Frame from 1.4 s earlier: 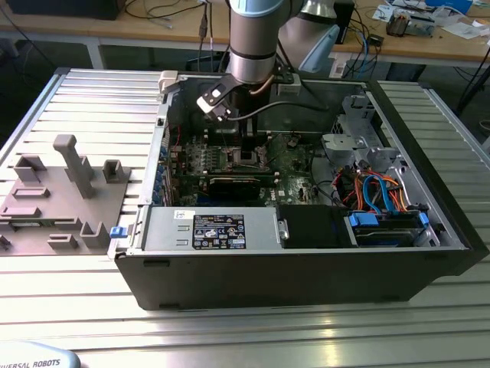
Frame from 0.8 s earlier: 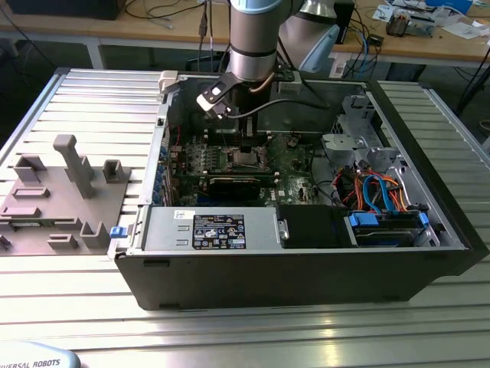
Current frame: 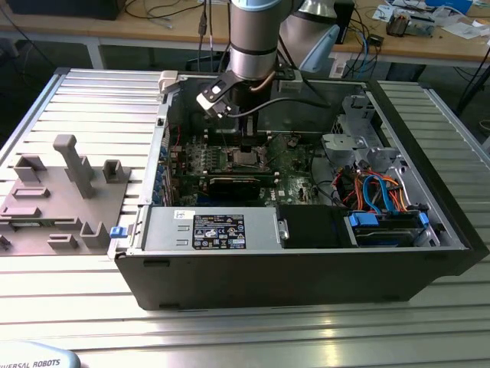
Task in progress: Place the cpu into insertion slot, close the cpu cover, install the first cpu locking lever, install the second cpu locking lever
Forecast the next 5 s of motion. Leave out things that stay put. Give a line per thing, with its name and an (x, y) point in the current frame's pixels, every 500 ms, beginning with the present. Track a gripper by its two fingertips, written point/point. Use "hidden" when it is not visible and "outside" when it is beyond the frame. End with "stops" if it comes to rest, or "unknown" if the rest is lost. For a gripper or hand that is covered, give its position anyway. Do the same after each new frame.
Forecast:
gripper: (245, 151)/(245, 151) (246, 148)/(246, 147) (246, 145)/(246, 145) (246, 143)/(246, 143) (247, 140)/(247, 140) (247, 138)/(247, 138) (247, 135)/(247, 135) stops

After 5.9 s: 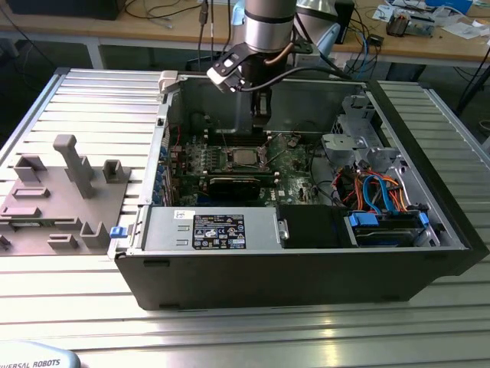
gripper: (256, 135)/(256, 134) (263, 135)/(263, 135) (266, 135)/(266, 135) (268, 135)/(268, 135) (272, 135)/(272, 135) (275, 135)/(275, 135) (279, 135)/(279, 135) (293, 138)/(293, 138) (293, 141)/(293, 140) stops

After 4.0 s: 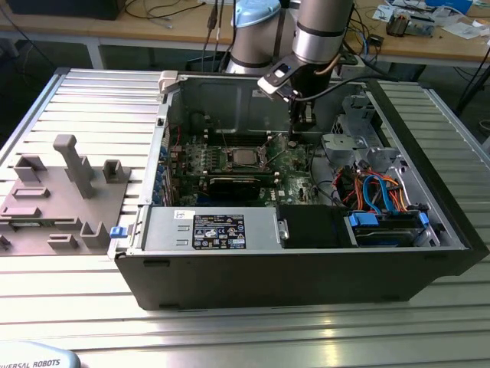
metal CPU socket cover: (273, 149) (271, 148) (270, 148) (269, 147) (267, 146) (266, 146) (264, 146) (263, 146) (249, 155) stops
gripper: (293, 141)/(293, 140) (293, 142)/(292, 142) (290, 143)/(290, 142) (287, 143)/(287, 142) (284, 142)/(284, 142) (280, 142)/(280, 142) (276, 142)/(276, 142) (274, 142)/(274, 142) (271, 142)/(271, 142) (268, 143)/(268, 142) (264, 144)/(264, 144)

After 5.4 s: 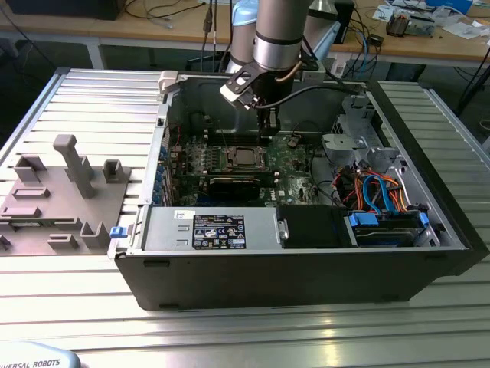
gripper: (262, 145)/(262, 144) (258, 145)/(258, 145) (254, 146)/(254, 146) (251, 147)/(251, 147) (251, 147)/(250, 147) (250, 148)/(250, 148) (249, 149)/(249, 149) (248, 150)/(248, 150) (247, 152)/(247, 151) (245, 153)/(245, 153) (241, 155)/(241, 155)

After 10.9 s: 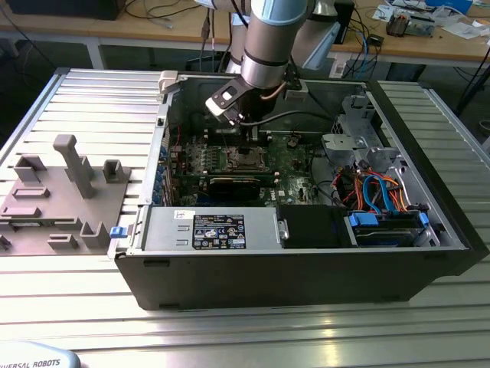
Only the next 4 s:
gripper: (244, 153)/(244, 153) (249, 152)/(249, 152) (250, 146)/(250, 146) (250, 141)/(250, 141) (250, 141)/(250, 141) (255, 142)/(255, 141) stops

